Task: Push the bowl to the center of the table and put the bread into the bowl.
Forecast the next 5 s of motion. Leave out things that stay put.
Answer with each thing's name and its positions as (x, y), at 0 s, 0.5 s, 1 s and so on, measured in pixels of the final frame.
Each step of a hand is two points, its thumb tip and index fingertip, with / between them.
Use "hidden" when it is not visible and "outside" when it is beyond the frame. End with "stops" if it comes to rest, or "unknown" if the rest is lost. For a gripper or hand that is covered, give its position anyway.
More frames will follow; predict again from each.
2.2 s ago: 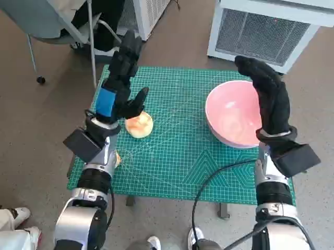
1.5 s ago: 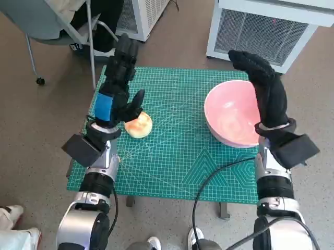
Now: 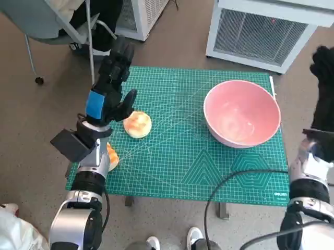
pink bowl: (242, 114) (242, 114) (239, 114) (228, 114) (217, 115) (202, 117) (198, 118) stops
hand on the left: (134, 91)/(121, 37) (132, 90)/(118, 36) (128, 90)/(115, 36) (123, 91)/(109, 37) (118, 91)/(103, 37) (114, 93)/(98, 41) (109, 96)/(93, 45) (101, 102)/(89, 52) (85, 114)/(84, 66) (84, 134)/(96, 95) (80, 152)/(105, 118)
hand on the right: (325, 76)/(317, 52) (326, 79)/(310, 66) (323, 81)/(300, 78) (302, 80)/(280, 80) (281, 80)/(260, 81) (264, 77)/(243, 79) (260, 72)/(238, 74) (267, 61)/(240, 59) (282, 54)/(243, 36) (261, 72)/(232, 49) (260, 74)/(230, 50)

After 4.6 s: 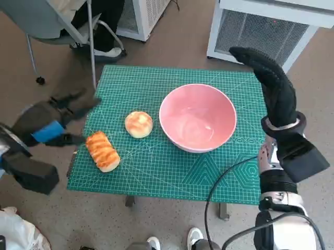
long striped bread roll: (102, 152) (102, 152) (102, 152) (102, 152) (102, 152) (103, 152) (101, 137) (122, 112) (160, 88) (184, 91) (189, 102)
hand on the left: (85, 140)/(99, 101) (79, 155)/(107, 123) (81, 157)/(110, 126) (86, 160)/(116, 131) (89, 161)/(119, 134) (91, 158)/(118, 138) (88, 140)/(115, 123) (108, 117)/(138, 97) (145, 94)/(177, 72) (170, 95)/(199, 76) (175, 103)/(203, 87)
hand on the right: (260, 73)/(231, 50) (260, 74)/(230, 51) (258, 76)/(228, 53) (260, 78)/(231, 54) (262, 78)/(234, 55) (263, 78)/(235, 55) (263, 78)/(236, 54) (264, 78)/(236, 54) (264, 78)/(236, 55) (265, 78)/(238, 55) (269, 79)/(243, 56)

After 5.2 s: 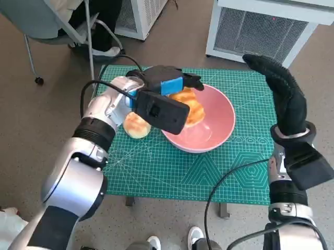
long striped bread roll: (187, 105) (201, 107) (201, 123) (200, 125) (197, 125) stops
round bread bun: (138, 124) (138, 124) (138, 124) (138, 124) (138, 124) (138, 124) (138, 124) (138, 124) (134, 127) (132, 93) (157, 64)
hand on the left: (174, 104)/(202, 87) (168, 97)/(199, 59) (120, 88)/(142, 47) (108, 105)/(127, 68) (114, 117)/(134, 82) (124, 128)/(144, 97) (128, 133)/(153, 104) (131, 136)/(154, 112) (129, 136)/(148, 120) (127, 106)/(145, 84) (154, 80)/(174, 54)

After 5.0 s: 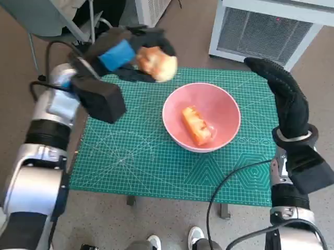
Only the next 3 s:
round bread bun: (157, 64) (181, 85) (190, 93) (198, 101) (207, 114) stops
hand on the left: (154, 80)/(174, 54) (175, 98)/(198, 78) (181, 104)/(207, 78) (186, 110)/(216, 78) (188, 99)/(211, 55) (172, 72)/(168, 19) (161, 80)/(156, 25)
hand on the right: (272, 83)/(246, 60) (272, 83)/(246, 60) (274, 83)/(247, 60) (275, 82)/(249, 59) (277, 81)/(250, 57) (279, 74)/(255, 49) (275, 66)/(250, 39)

